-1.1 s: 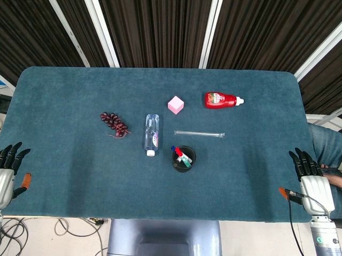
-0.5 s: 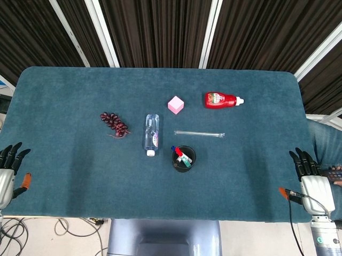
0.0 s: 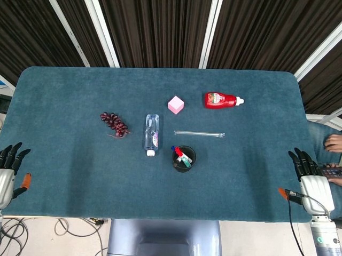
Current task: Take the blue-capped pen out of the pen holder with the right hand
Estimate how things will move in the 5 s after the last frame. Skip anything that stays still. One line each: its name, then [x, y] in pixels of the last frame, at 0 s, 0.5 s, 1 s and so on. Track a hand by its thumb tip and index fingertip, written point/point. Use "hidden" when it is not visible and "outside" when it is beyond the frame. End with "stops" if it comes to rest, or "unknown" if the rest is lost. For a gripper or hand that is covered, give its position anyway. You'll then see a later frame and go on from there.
right robot hand: [278, 188]/[289, 151] [270, 188]/[279, 150] [253, 181]/[258, 141] [221, 179]/[219, 145] [198, 174]/[196, 151] [184, 172]/[183, 153] [175, 172]/[172, 157] [173, 169]/[171, 158] [174, 167]/[173, 160] [176, 166]/[174, 161] [177, 166]/[176, 162]

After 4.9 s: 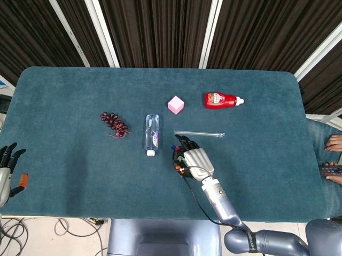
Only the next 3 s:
black-capped white marker: [179, 162] [180, 161] [181, 160] [189, 149] [213, 132] [211, 138] [213, 159]
right robot hand: [177, 166]/[176, 162] [178, 166]/[177, 162] [180, 164]/[179, 158] [193, 154]/[192, 148] [216, 137]/[216, 131] [213, 142]/[213, 137] [210, 155]/[207, 123]

